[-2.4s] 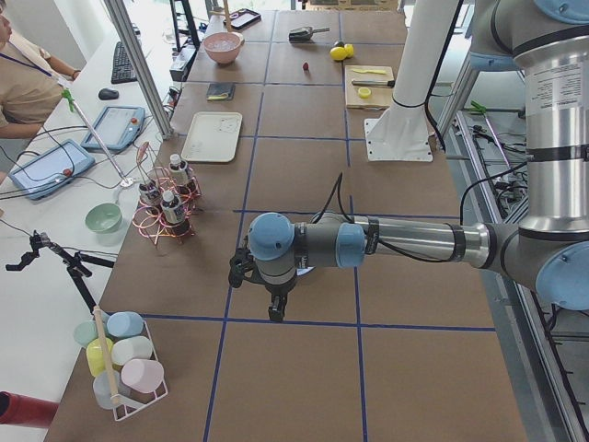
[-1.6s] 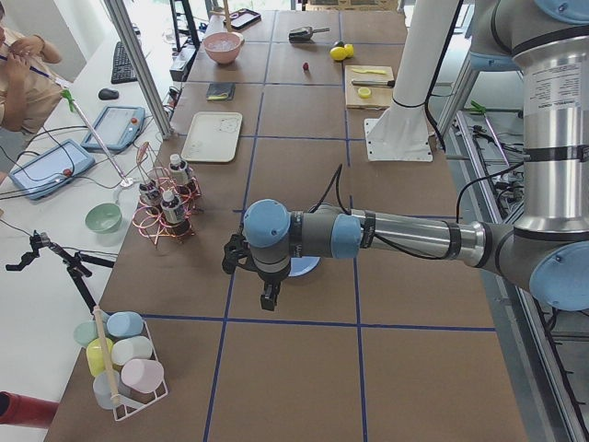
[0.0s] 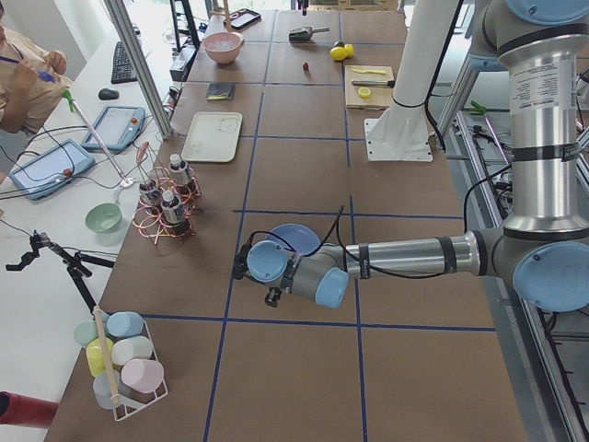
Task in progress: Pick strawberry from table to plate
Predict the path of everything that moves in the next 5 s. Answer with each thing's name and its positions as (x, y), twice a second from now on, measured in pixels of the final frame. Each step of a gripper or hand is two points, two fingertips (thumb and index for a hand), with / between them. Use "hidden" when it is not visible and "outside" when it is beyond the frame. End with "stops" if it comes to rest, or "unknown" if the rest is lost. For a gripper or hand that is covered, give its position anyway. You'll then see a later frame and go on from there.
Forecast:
blue plate: (291, 250) (291, 250) (291, 250) (291, 250) (291, 249) (291, 238) (292, 228) (295, 196) (300, 159) (304, 122) (303, 125)
hand on the left: (39, 71)/(42, 64) (59, 81)/(64, 80) (67, 83)/(72, 83) (65, 79)/(72, 77) (64, 75)/(71, 72) (64, 73)/(70, 70) (63, 71)/(69, 68) outside outside outside outside
hand on the right: outside outside outside outside (68, 79)/(74, 83) (72, 75)/(77, 80) (75, 71)/(80, 77) (78, 70)/(85, 74) (82, 71)/(89, 71) stops
robot's left gripper: (277, 295)/(288, 266) (280, 289)/(288, 261) (278, 288)/(285, 264) (275, 285)/(282, 263) (279, 281)/(286, 263) (283, 273)/(284, 271) (282, 256)/(282, 254) (283, 210)/(283, 209) (297, 158)/(297, 156) (309, 141)/(308, 140) (308, 149)/(308, 148)

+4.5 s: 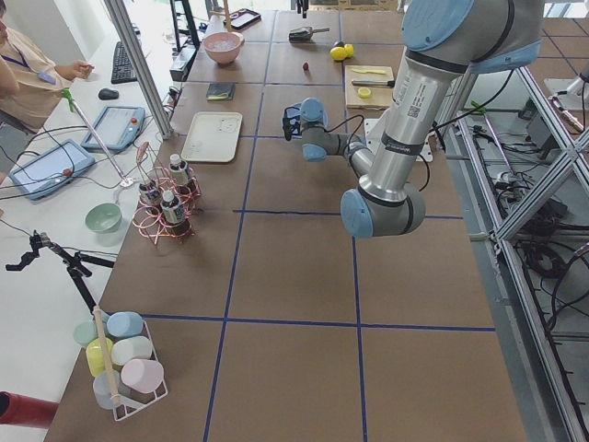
blue plate: (305, 121) (303, 125) (301, 130) stops
hand on the left: outside outside outside outside outside (68, 64)/(75, 63) (70, 69)/(76, 66) (71, 73)/(77, 68) (73, 75)/(79, 70) (74, 75)/(80, 71) (65, 69)/(69, 64)
hand on the right: (86, 71)/(94, 67) (85, 71)/(92, 70) (84, 71)/(90, 72) (82, 71)/(88, 75) (80, 72)/(86, 76) (78, 73)/(84, 76) stops
robot's left gripper: (309, 141)/(308, 140) (308, 149)/(308, 148) (307, 150)/(307, 149) (305, 151)/(305, 150) (304, 153)/(304, 149) (297, 149)/(294, 129) (294, 143)/(291, 122) stops
robot's right gripper: (305, 22)/(300, 17) (305, 22)/(300, 17) (305, 22)/(300, 18) (306, 23)/(301, 18) (306, 23)/(300, 19) (302, 33)/(299, 29) (301, 55)/(301, 49) (304, 66)/(304, 58) (307, 71)/(307, 63) (307, 72)/(307, 68) (306, 73)/(306, 70)

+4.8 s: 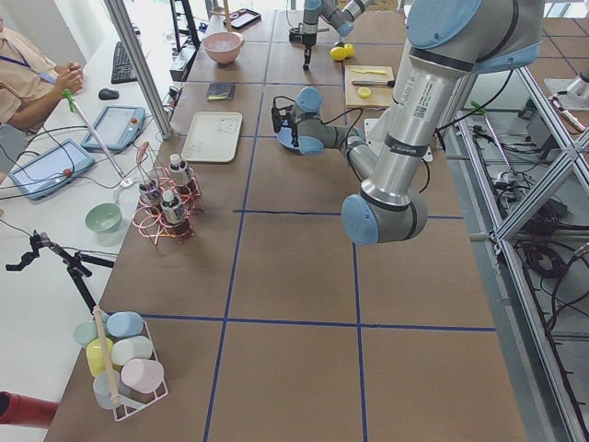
red strawberry: (306, 66) (300, 74) (294, 82) (296, 101) (298, 117) (299, 130) stops
hand on the left: (75, 75)/(81, 71) (50, 60)/(52, 55) (25, 45)/(24, 38) (9, 32)/(7, 23) (30, 43)/(31, 35) (70, 71)/(77, 66) (75, 74)/(83, 69) stops
robot's left gripper: (293, 143)/(291, 123) (292, 143)/(289, 122) (284, 165)/(284, 143) (278, 203)/(285, 181) (280, 228)/(288, 205) stops
robot's right gripper: (307, 72)/(307, 69) (304, 73)/(303, 70) (295, 85)/(295, 83) (297, 109)/(299, 107) (298, 127)/(300, 123) (301, 136)/(303, 132) (300, 140)/(302, 136) (300, 141)/(302, 137) (300, 141)/(302, 137) (299, 141)/(303, 134) (295, 130)/(302, 120)

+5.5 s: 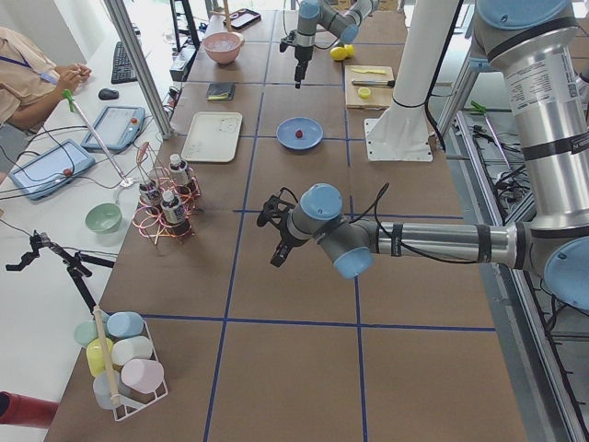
hand on the left: (77, 75)/(85, 73) (74, 74)/(81, 71) (70, 71)/(76, 68) (27, 46)/(23, 40) (10, 37)/(3, 30) (10, 38)/(3, 32) (9, 38)/(2, 32) (8, 38)/(2, 32) (8, 37)/(2, 31) (25, 48)/(22, 44) (57, 69)/(61, 70)
robot's left gripper: (274, 260)/(288, 235) (263, 300)/(281, 274) (242, 311)/(260, 282) (255, 311)/(269, 280) (266, 316)/(279, 285) (262, 315)/(276, 284) (271, 302)/(285, 272) stops
robot's right gripper: (299, 92)/(303, 83) (295, 54)/(297, 47) (294, 20)/(293, 12) (299, 8)/(296, 2) (300, 11)/(296, 4) (299, 16)/(295, 10) (294, 16)/(291, 9) (291, 14)/(288, 7) (291, 7)/(288, 1) stops

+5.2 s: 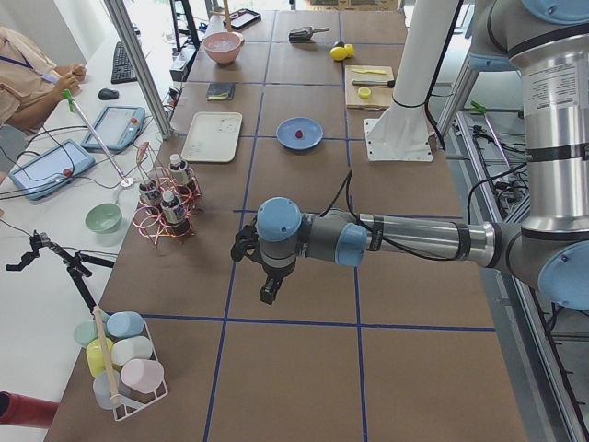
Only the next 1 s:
hand on the left: (71, 78)/(78, 81) (62, 82)/(68, 85) (54, 85)/(59, 89)

